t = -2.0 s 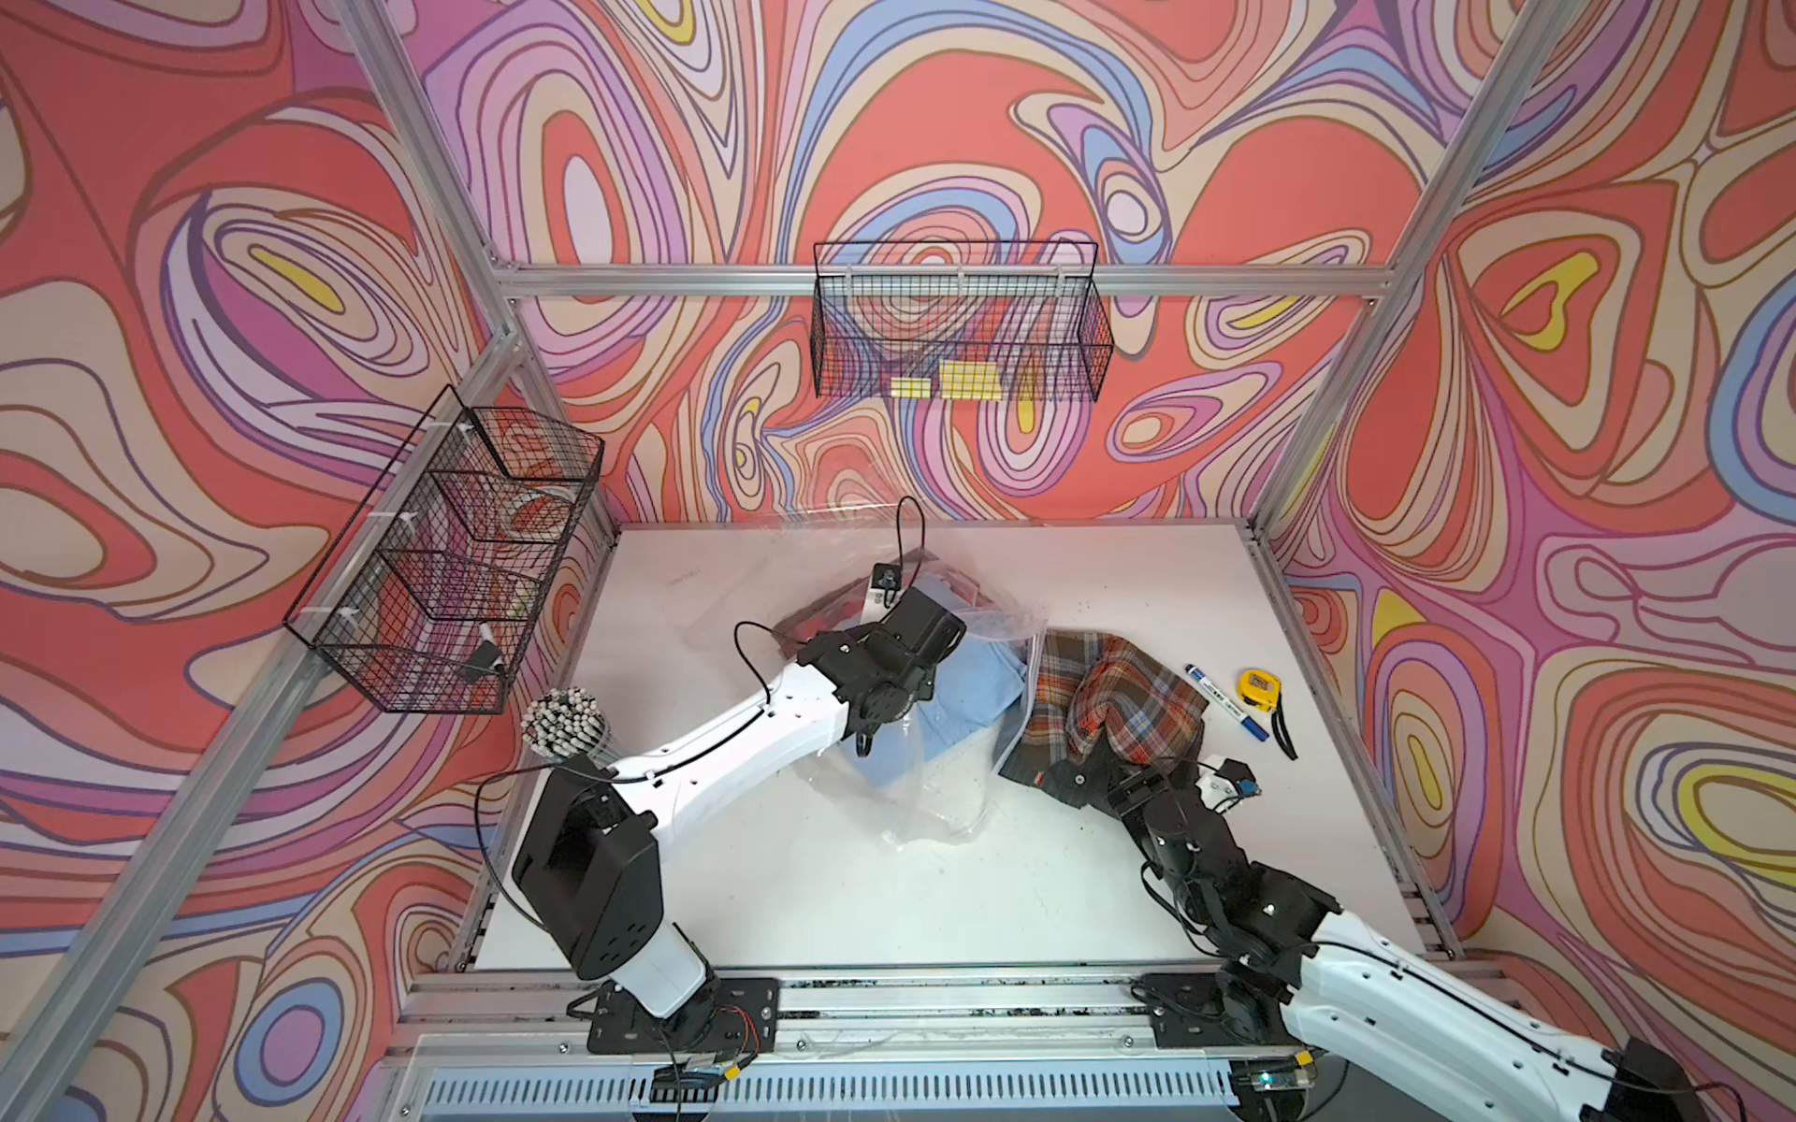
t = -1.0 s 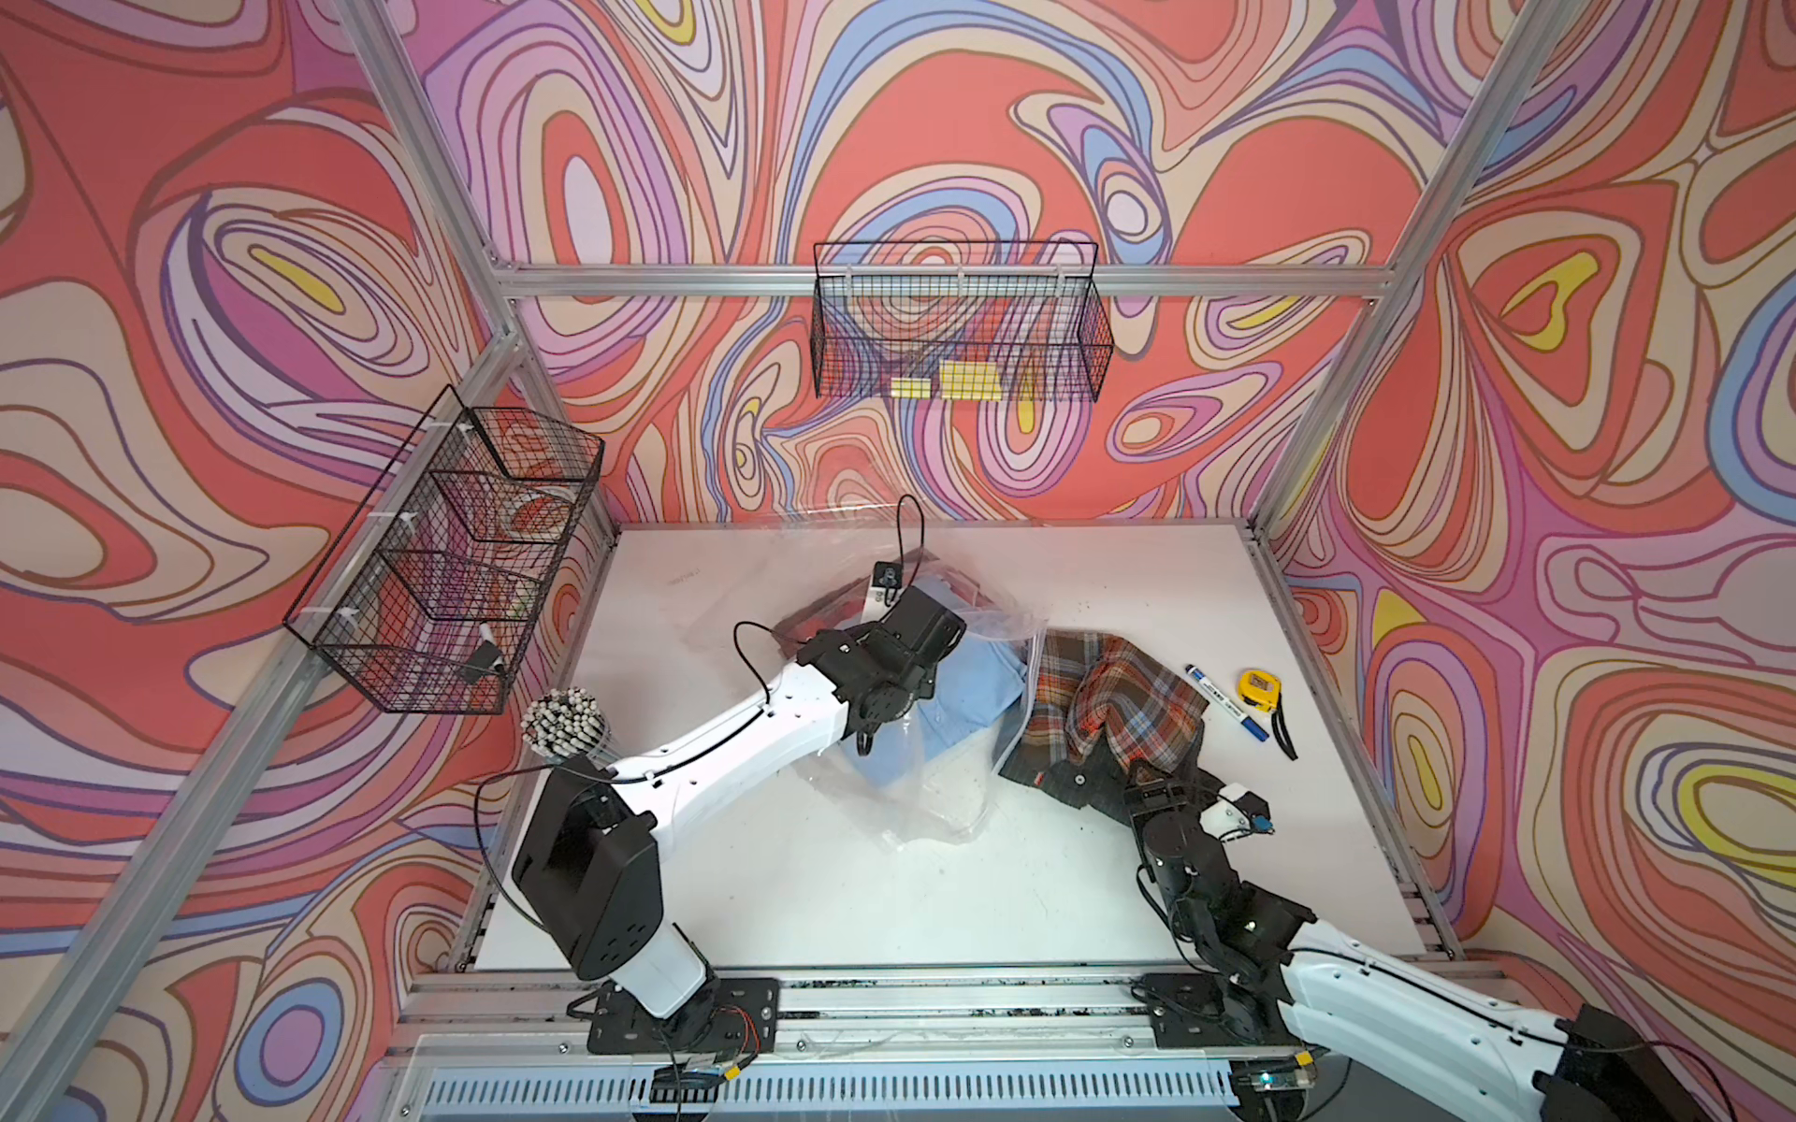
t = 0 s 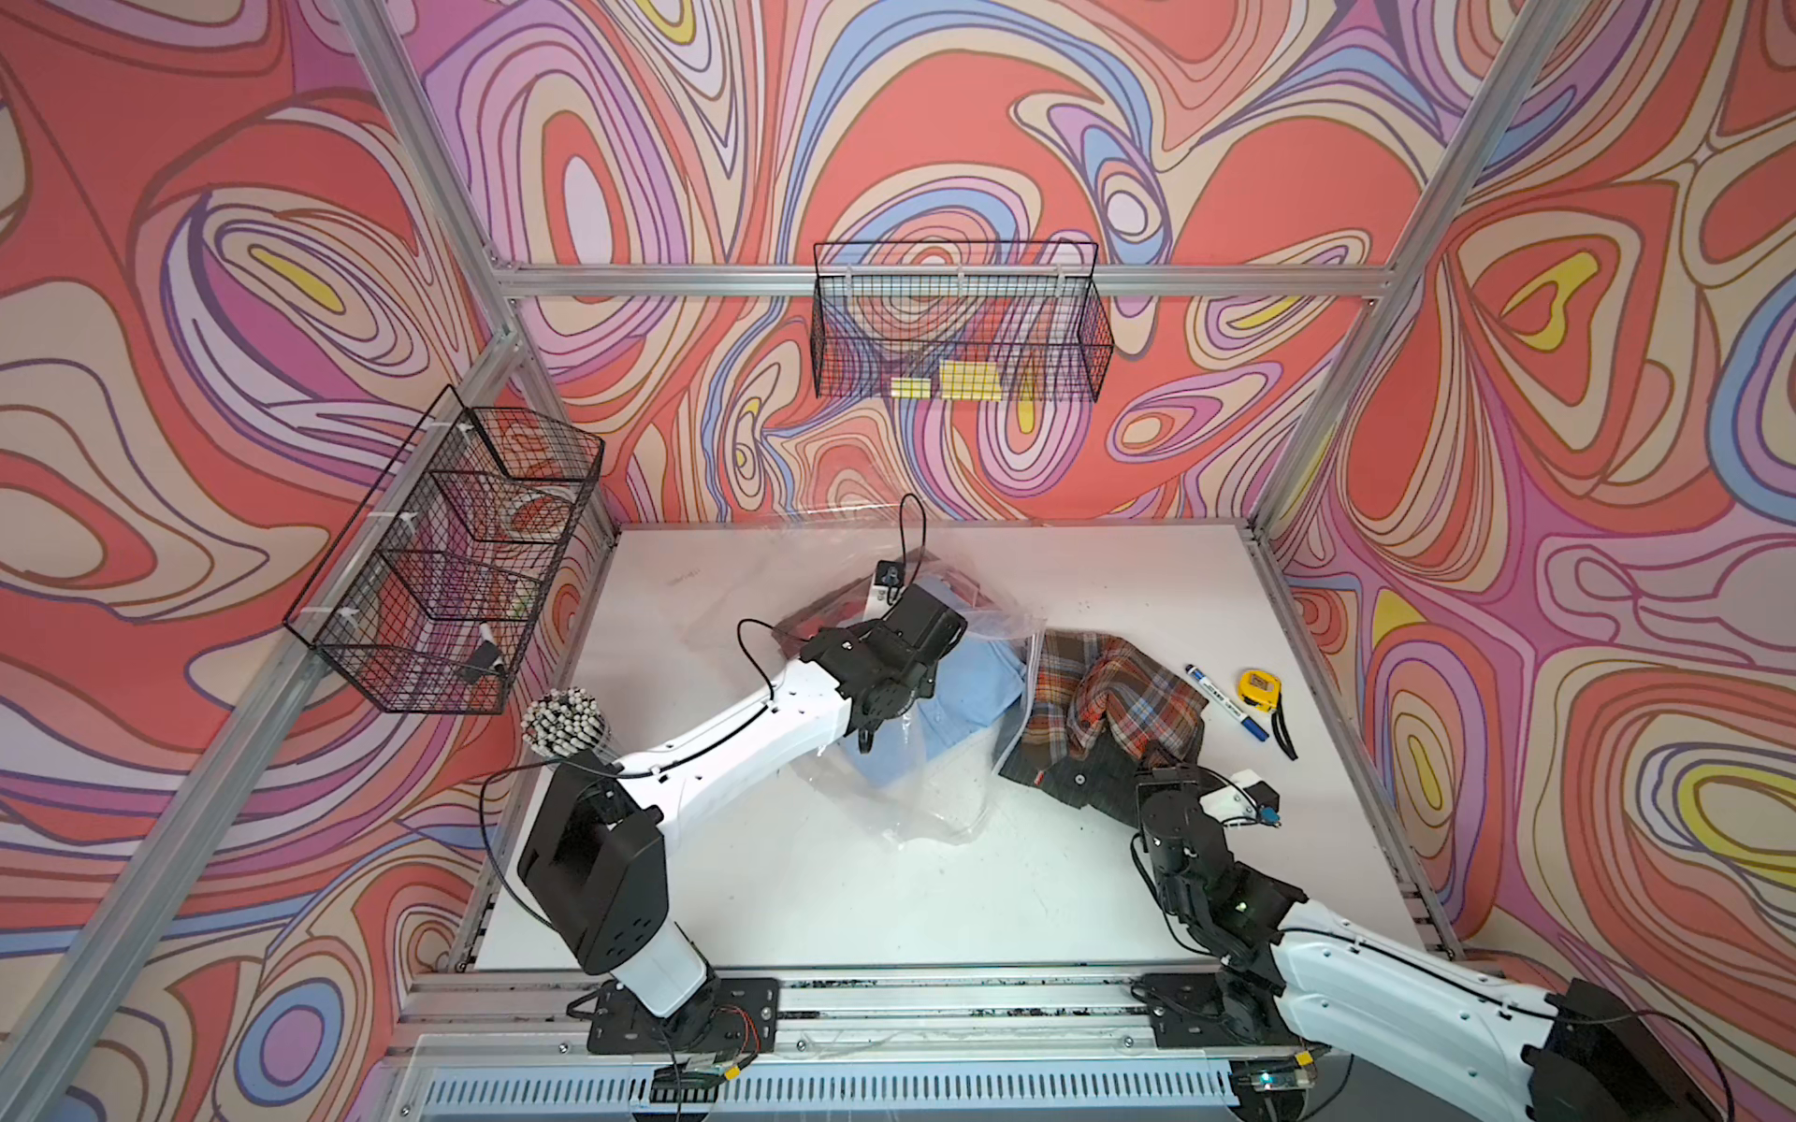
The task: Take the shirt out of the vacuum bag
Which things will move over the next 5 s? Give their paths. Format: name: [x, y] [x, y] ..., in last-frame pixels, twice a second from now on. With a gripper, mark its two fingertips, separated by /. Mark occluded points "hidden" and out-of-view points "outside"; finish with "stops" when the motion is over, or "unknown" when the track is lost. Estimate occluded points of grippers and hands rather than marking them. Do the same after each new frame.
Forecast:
clear vacuum bag: [887, 682] [887, 681] [885, 678] [881, 676] [880, 675] [879, 674] [877, 671] [876, 668] [873, 666] [871, 663] [860, 654]
robot's left gripper: [838, 645]/[909, 654] [834, 644]/[905, 652] [833, 644]/[904, 651] [821, 636]/[893, 641] [815, 634]/[888, 639] [812, 636]/[885, 641] [812, 634]/[881, 638] [851, 614]/[856, 614] [859, 622]/[859, 622] [853, 628]/[854, 628] [838, 625]/[838, 625]
robot's right gripper: [1153, 743]/[1154, 759] [1184, 738]/[1184, 739] [1192, 747]/[1193, 749] [1190, 724]/[1209, 757] [1099, 665]/[1128, 695] [1089, 676]/[1113, 706] [1091, 678]/[1109, 708] [1031, 663]/[1060, 686] [934, 728]/[969, 746] [924, 724]/[954, 748] [922, 691]/[942, 712]

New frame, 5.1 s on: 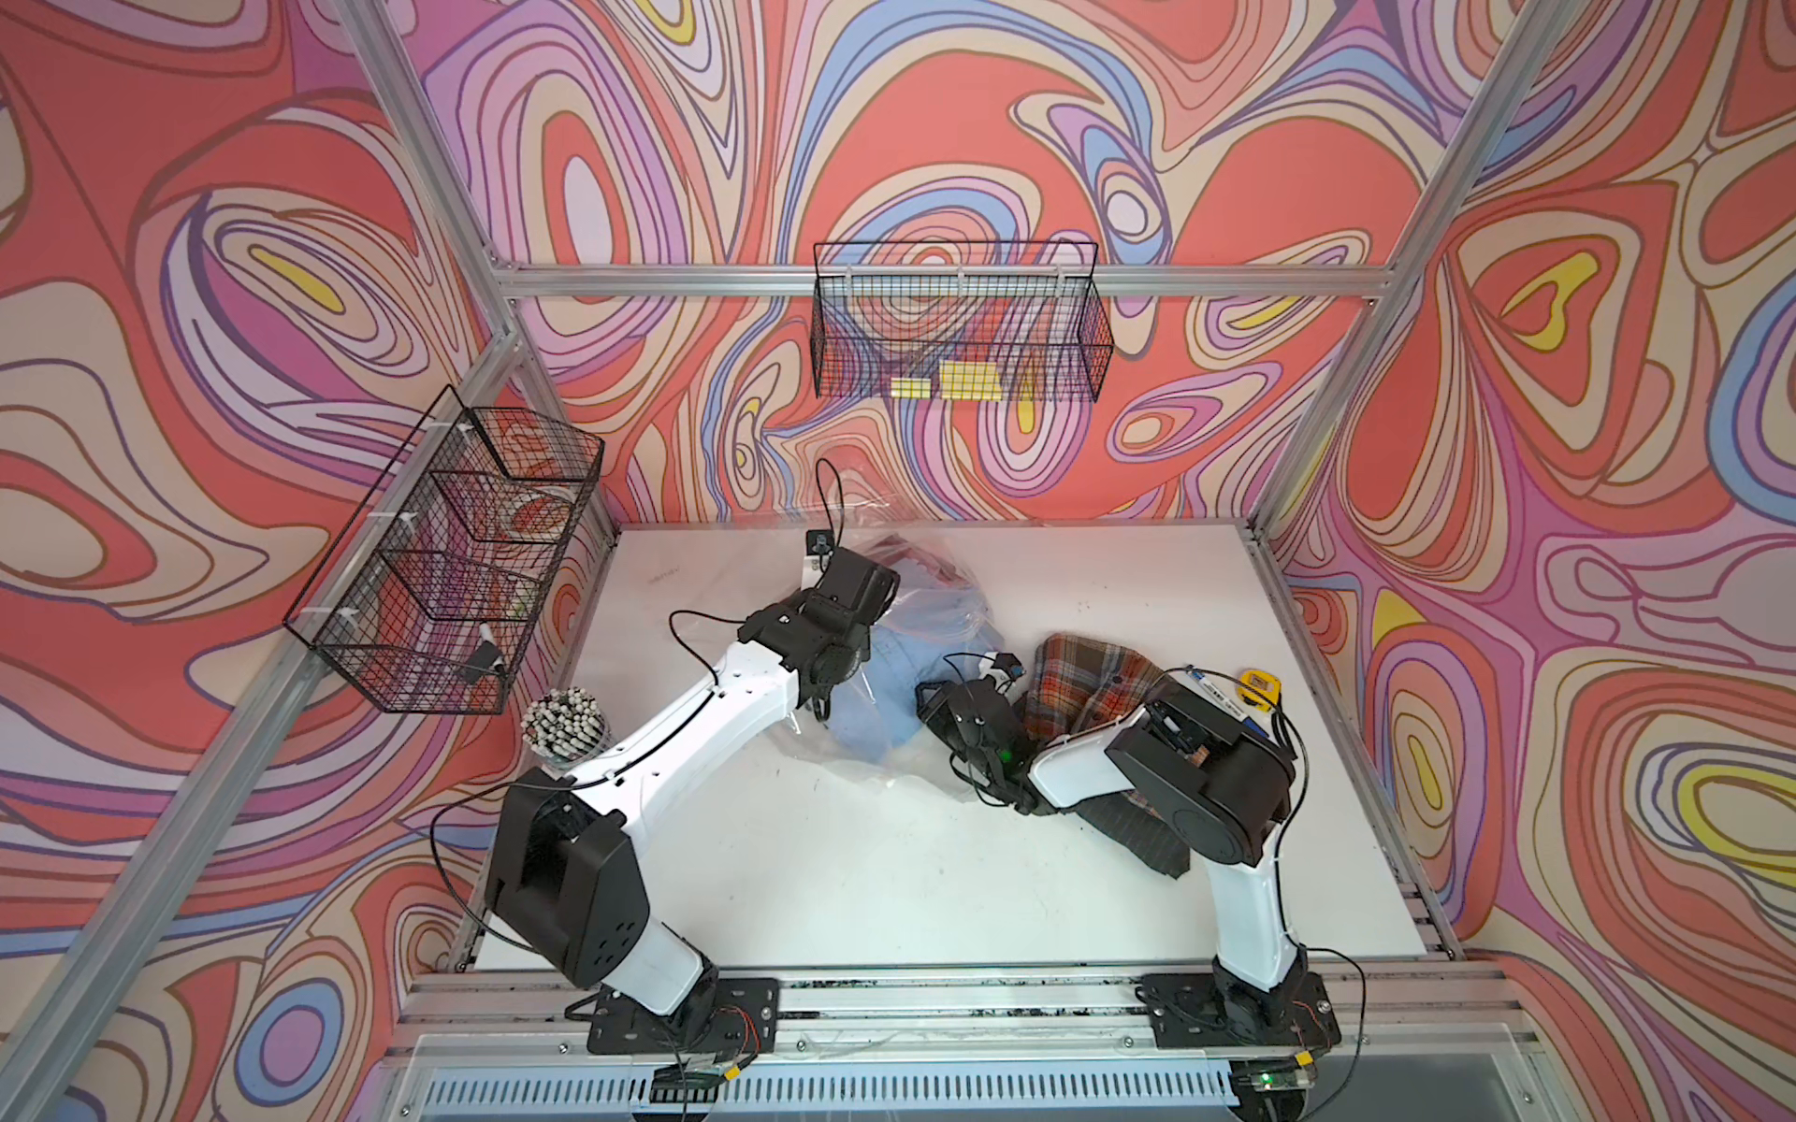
robot's right gripper: [918, 687]/[935, 703] [907, 684]/[912, 687] [900, 662]/[917, 674] [884, 646]/[900, 667] [898, 665]/[899, 666] [893, 632]/[894, 633] [881, 640]/[901, 661] [894, 659]/[920, 689] [887, 650]/[916, 683] [880, 663]/[911, 695] [872, 658]/[903, 689]

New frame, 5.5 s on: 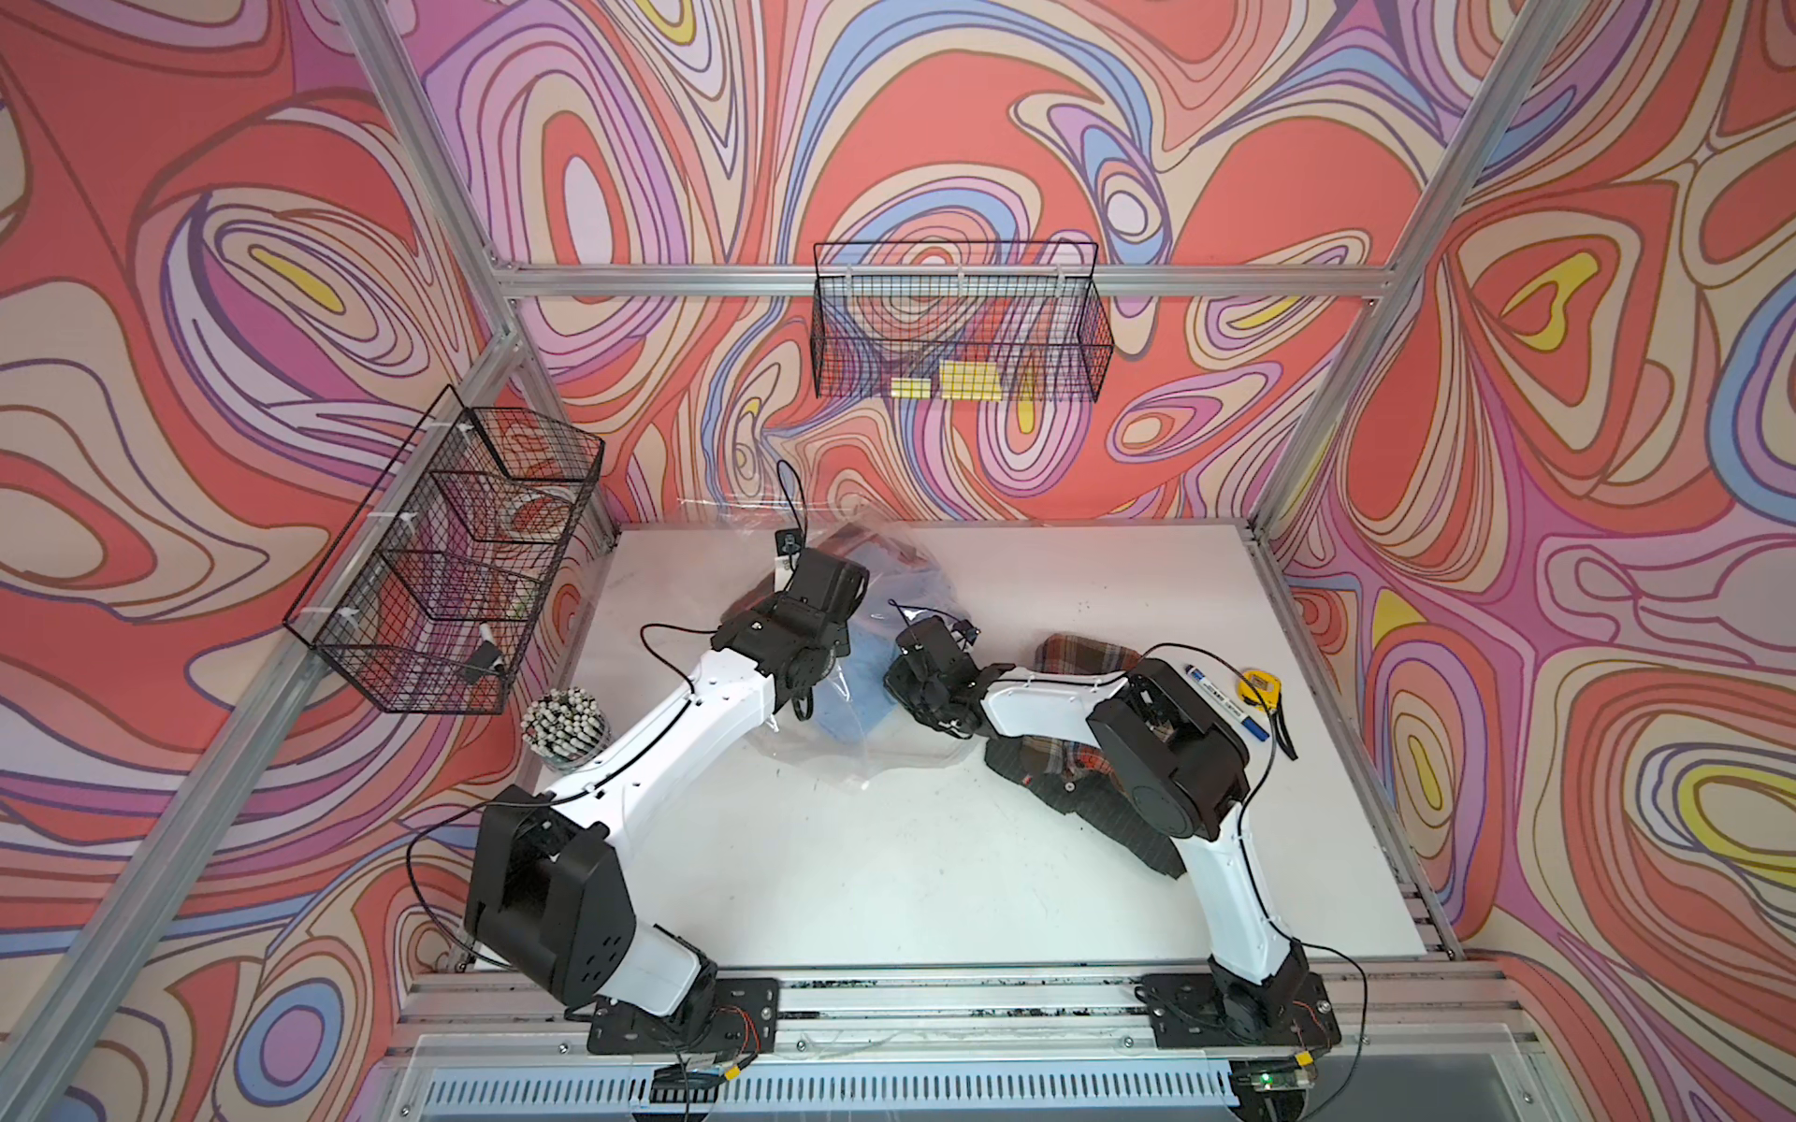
light blue shirt: [873, 654] [873, 654] [881, 656] [890, 665] [898, 682] [904, 690] [908, 690] [920, 687] [964, 663] [1058, 614] [1120, 609]
robot's right gripper: [891, 677]/[898, 684] [898, 678]/[900, 680] [912, 657]/[913, 659] [930, 677]/[931, 679] [951, 678]/[953, 680] [957, 675]/[960, 677] [956, 645]/[958, 647] [973, 631]/[975, 632] [1007, 602]/[1009, 604] [1152, 544]/[1154, 547] [1183, 538]/[1185, 541]

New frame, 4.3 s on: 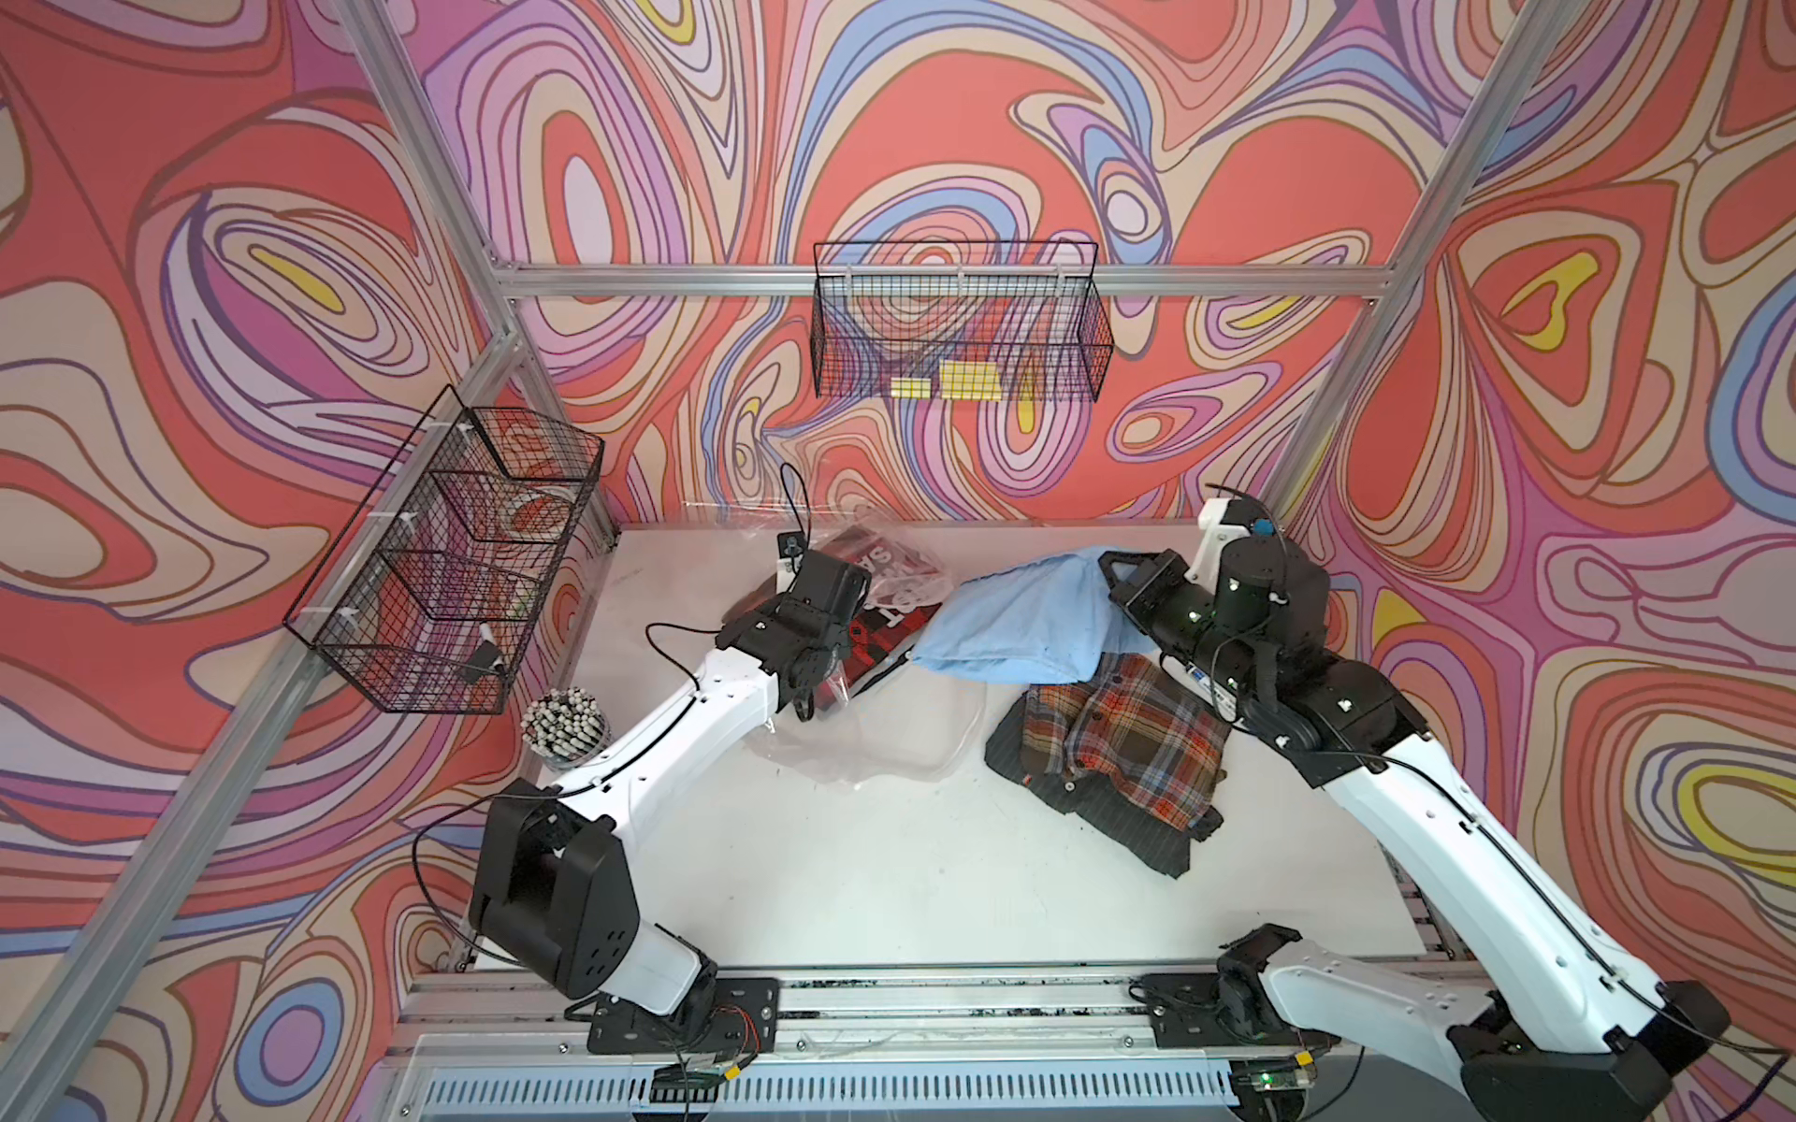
light blue shirt: [1027, 620] [1120, 603] [1120, 621] [1119, 640] [1113, 660] [1099, 674] [1087, 687] [1097, 690] stops
red and brown plaid shirt: [1125, 729] [1125, 729] [1125, 729] [1125, 729] [1121, 731] [1106, 736] [1092, 741] stops
robot's left gripper: [802, 621]/[802, 621] [802, 621]/[802, 621] [803, 621]/[803, 621] [804, 622]/[804, 622] [806, 623]/[807, 623] [809, 624]/[809, 624] [811, 622]/[812, 622] [799, 624]/[828, 621] stops
robot's right gripper: [1105, 558]/[1107, 560] [1175, 539]/[1177, 541] [1193, 553]/[1196, 555] [1188, 571]/[1190, 573] [1158, 629]/[1160, 631] [1104, 675]/[1106, 677] [1102, 708]/[1105, 710] [1087, 691]/[1121, 727] [1078, 655]/[1108, 693] [1078, 601]/[1108, 638] [1056, 650]/[1083, 687]

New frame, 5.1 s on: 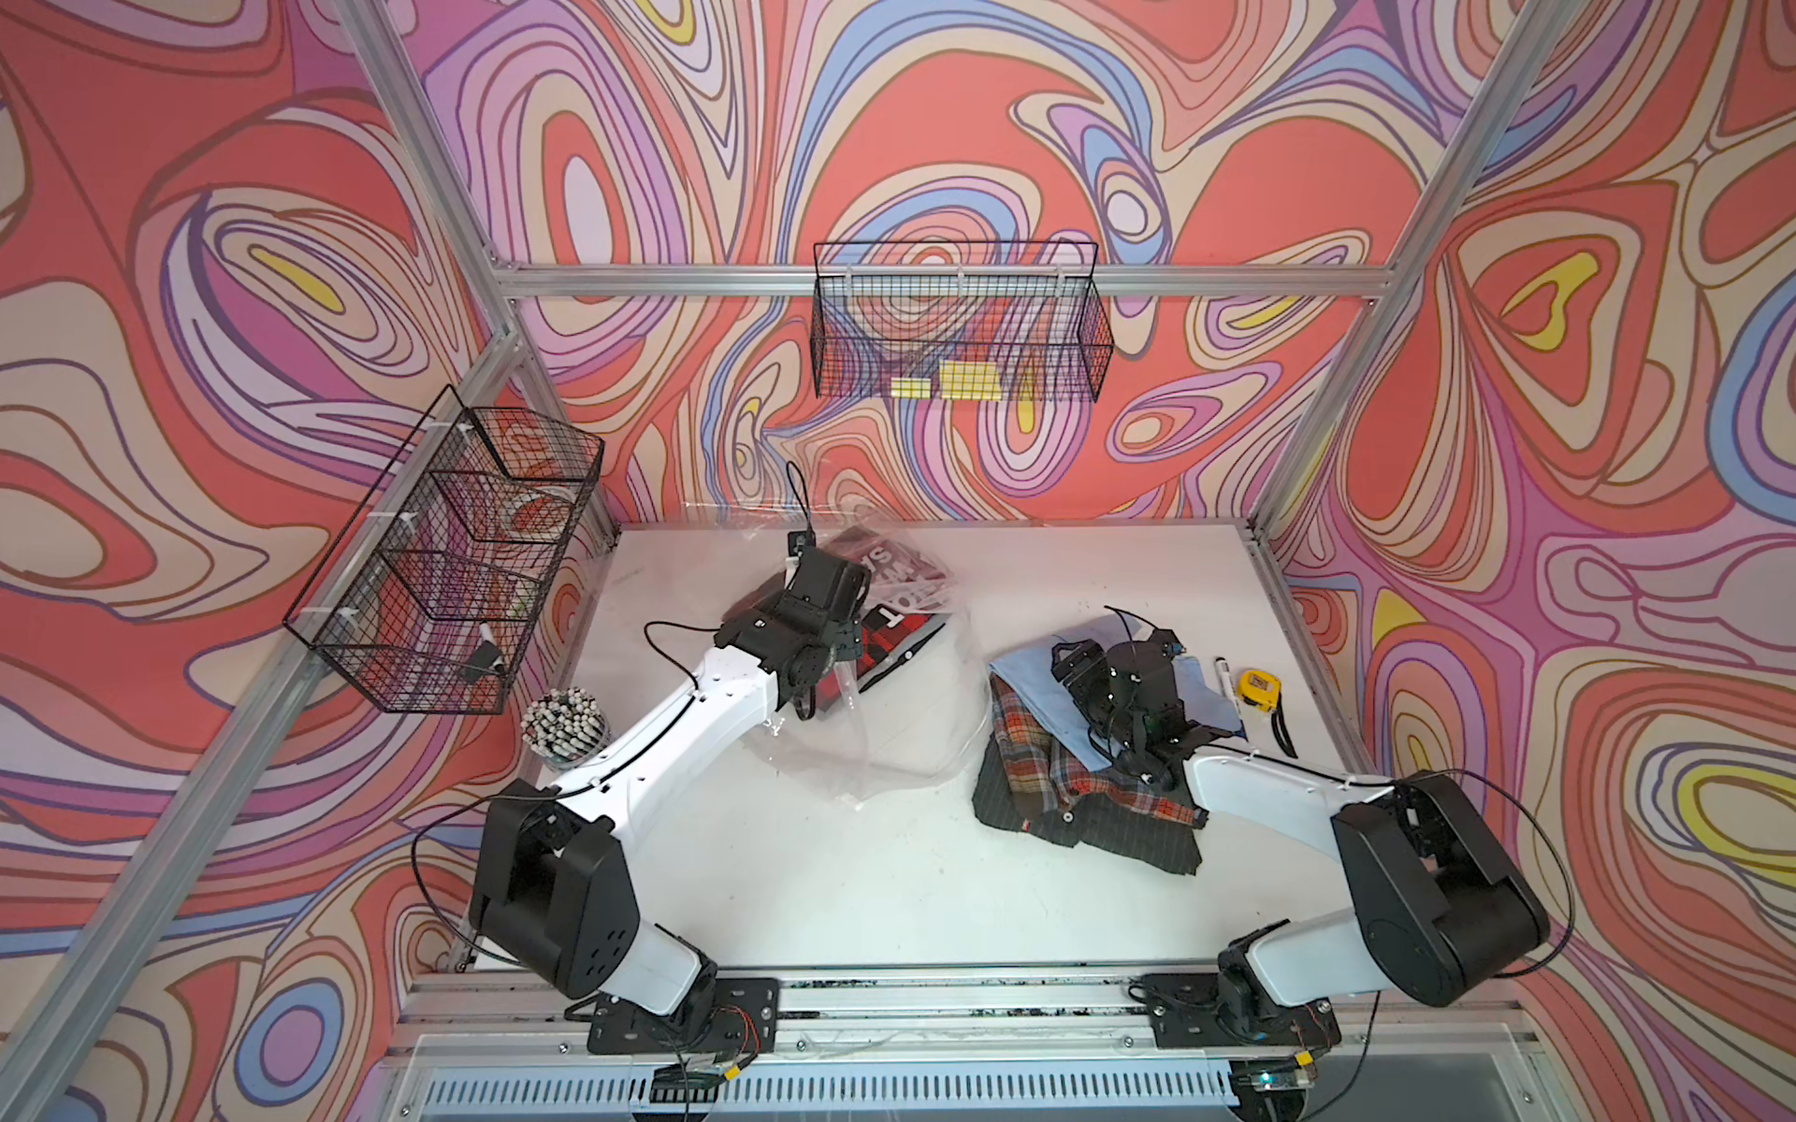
robot's right gripper: [1055, 648]/[1081, 685] [951, 616]/[980, 642] [852, 667]/[885, 687] [852, 642]/[888, 662] [817, 661]/[854, 679] [841, 671]/[876, 691] [854, 640]/[882, 665] stops

